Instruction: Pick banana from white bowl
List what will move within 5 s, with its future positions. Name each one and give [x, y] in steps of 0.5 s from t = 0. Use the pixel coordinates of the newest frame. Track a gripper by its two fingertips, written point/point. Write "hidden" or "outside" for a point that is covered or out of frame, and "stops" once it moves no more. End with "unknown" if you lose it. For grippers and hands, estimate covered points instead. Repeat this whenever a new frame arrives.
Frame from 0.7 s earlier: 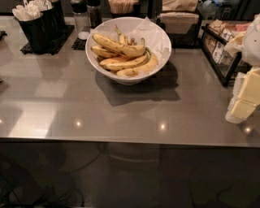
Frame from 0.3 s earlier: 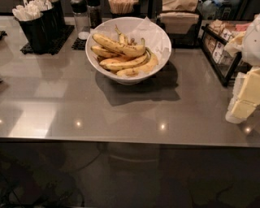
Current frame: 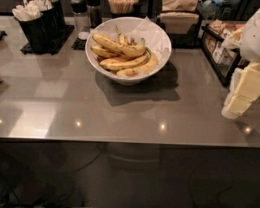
robot gripper: [228, 115]/[223, 44] [203, 93]/[200, 32] [185, 81]/[184, 26] [172, 74]/[170, 23] [154, 65]/[152, 20] [151, 62]/[152, 19] [141, 58]/[144, 19] [129, 56]/[134, 21] [122, 58]/[130, 27] [119, 60]/[126, 33] [118, 56]/[121, 38]

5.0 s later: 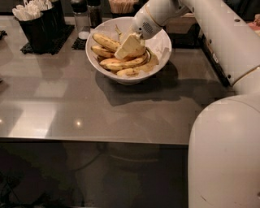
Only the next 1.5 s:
spotted yellow banana: [119, 47] [119, 47] [119, 46] [128, 36]
robot gripper: [118, 56]/[121, 38] [119, 53]/[122, 41] [120, 50]/[121, 41] [131, 41]/[131, 30]

